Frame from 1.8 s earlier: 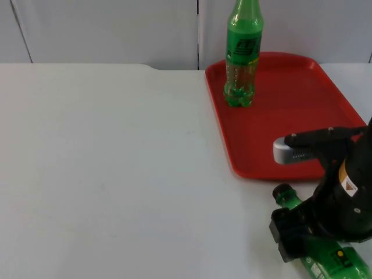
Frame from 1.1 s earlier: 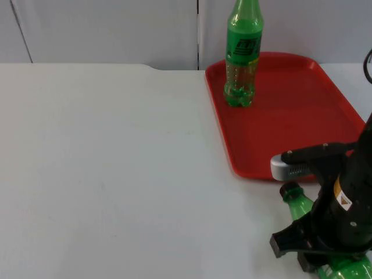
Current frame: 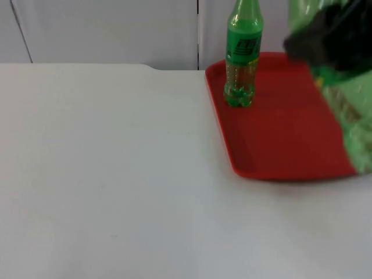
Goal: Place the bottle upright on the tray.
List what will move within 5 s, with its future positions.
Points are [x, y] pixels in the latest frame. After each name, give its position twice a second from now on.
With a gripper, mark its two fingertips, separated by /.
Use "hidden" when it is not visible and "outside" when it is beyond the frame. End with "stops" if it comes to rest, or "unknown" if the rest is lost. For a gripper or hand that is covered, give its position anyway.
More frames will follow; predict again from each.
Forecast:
green plastic soda bottle: [339, 69] hidden hidden [371, 3] [354, 17] [334, 37] [324, 51] [323, 57] stops
robot's right gripper: [297, 33]/[327, 19] outside outside outside outside [319, 11]/[344, 9] [308, 39]/[330, 36] [308, 39]/[330, 37] [302, 40]/[336, 36] [290, 46]/[332, 38] [324, 50]/outside

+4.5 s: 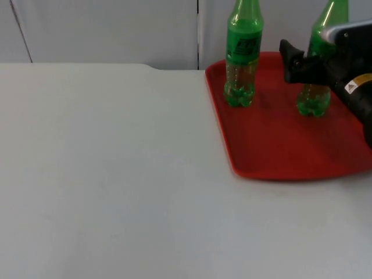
robot's right gripper: [290, 46]/[332, 38] [324, 50]/outside [331, 98]/outside outside outside outside outside outside outside outside outside

